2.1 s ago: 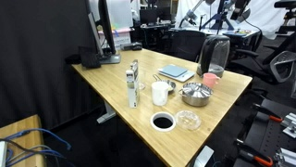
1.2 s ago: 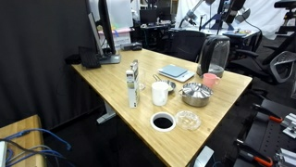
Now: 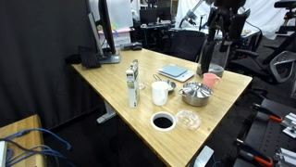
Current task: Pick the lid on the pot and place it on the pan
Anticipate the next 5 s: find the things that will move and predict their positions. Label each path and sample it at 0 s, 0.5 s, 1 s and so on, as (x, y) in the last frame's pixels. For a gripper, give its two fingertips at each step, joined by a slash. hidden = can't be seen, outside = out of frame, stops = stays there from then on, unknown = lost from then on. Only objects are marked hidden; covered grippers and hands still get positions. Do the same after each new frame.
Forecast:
shiny steel lid: (197, 90) (197, 90) (197, 90) (197, 90) (197, 90) (197, 90) (198, 91) (199, 91) (198, 89) (194, 81) (187, 71)
gripper: (209, 41)/(222, 51) (207, 61)/(225, 70) (206, 62)/(225, 71) (202, 71)/(221, 80) (198, 84)/(216, 91) (192, 87)/(208, 93) (191, 87)/(202, 92) (195, 89)/(197, 90) (196, 88)/(196, 88) (192, 80)/(192, 80) (186, 69)/(186, 69)

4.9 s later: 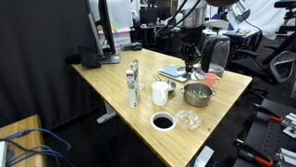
shiny steel lid: (191, 73) (178, 65) (176, 65) (173, 66) (162, 68) (161, 71) (164, 77) (165, 80) (166, 82) stops
gripper: (188, 71)/(188, 72) (175, 62)/(175, 62) (173, 64)/(173, 64) (170, 64)/(171, 64) (158, 66)/(158, 67) (159, 68)/(159, 68) (161, 76)/(161, 76) (162, 78)/(162, 78) (164, 80)/(164, 81) stops

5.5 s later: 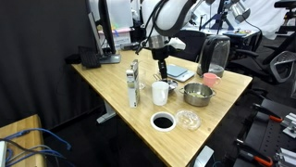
gripper: (164, 79)/(165, 84) (163, 73)/(165, 81) (163, 74)/(165, 81) (165, 79)/(166, 82) (167, 82)/(167, 82) (166, 80)/(167, 83) (166, 77)/(168, 84) (167, 80)/(168, 84) (169, 83)/(169, 83) (168, 82)/(168, 82) (166, 81)/(167, 81)

